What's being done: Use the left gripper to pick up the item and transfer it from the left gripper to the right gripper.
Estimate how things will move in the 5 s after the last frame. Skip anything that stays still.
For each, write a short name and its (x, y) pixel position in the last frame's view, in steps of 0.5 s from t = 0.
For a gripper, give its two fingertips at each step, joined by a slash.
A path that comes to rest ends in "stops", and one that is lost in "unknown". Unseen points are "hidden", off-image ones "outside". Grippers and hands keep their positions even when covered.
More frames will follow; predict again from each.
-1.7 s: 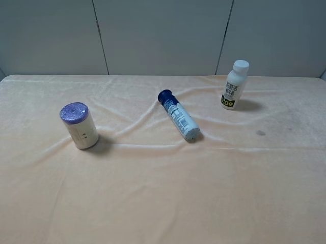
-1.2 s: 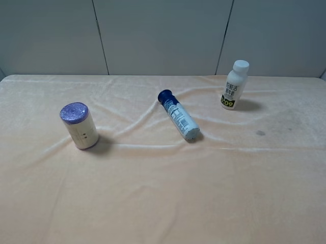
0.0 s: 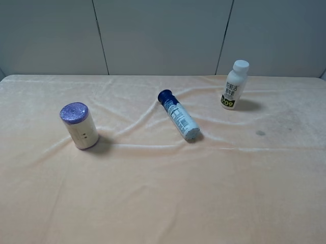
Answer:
white roll with purple ends: (79, 126) (79, 126) (79, 126) (79, 126) (79, 126) (79, 126) (83, 119) (93, 97) (122, 82) (166, 88) (205, 97)
left gripper: outside outside (0, 81)/(30, 89) (15, 97)/(61, 106) (47, 116)/(89, 123) (62, 125)/(98, 130) (68, 117)/(97, 122) (77, 95)/(107, 97) (104, 80)/(134, 78) (145, 83)/(179, 83) (179, 90)/(221, 91)
right gripper: outside outside outside outside outside outside outside outside outside (283, 120)/(324, 90) (257, 119)/(295, 86)

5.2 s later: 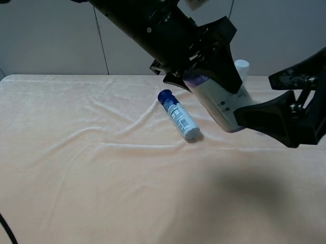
white roll with purple ends: (220, 99) (224, 99) (226, 98) stops
left gripper: (193, 93)/(237, 92) (196, 93)/(241, 91) (200, 92)/(244, 90) (196, 90)/(253, 85) (194, 89)/(250, 80) (148, 93)/(195, 81) (73, 99)/(109, 88) (0, 104)/(27, 94) outside outside outside
right gripper: (235, 118)/(269, 82) (206, 123)/(240, 86) (204, 118)/(237, 90) (205, 120)/(239, 94) (206, 122)/(240, 96) stops

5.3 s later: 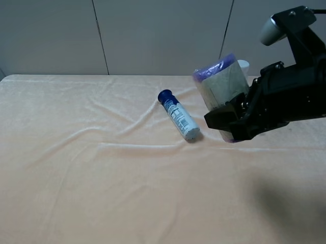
white roll with purple ends: (227, 98) (241, 112) (255, 120) (259, 127) (255, 141) (251, 152) stops
right gripper: (206, 121)/(242, 97) (218, 132)/(256, 110) (233, 137)/(268, 118) (241, 142)/(271, 128) (239, 155)/(269, 142) (236, 164)/(269, 153) (238, 151)/(275, 143) (243, 132)/(283, 126) outside outside outside

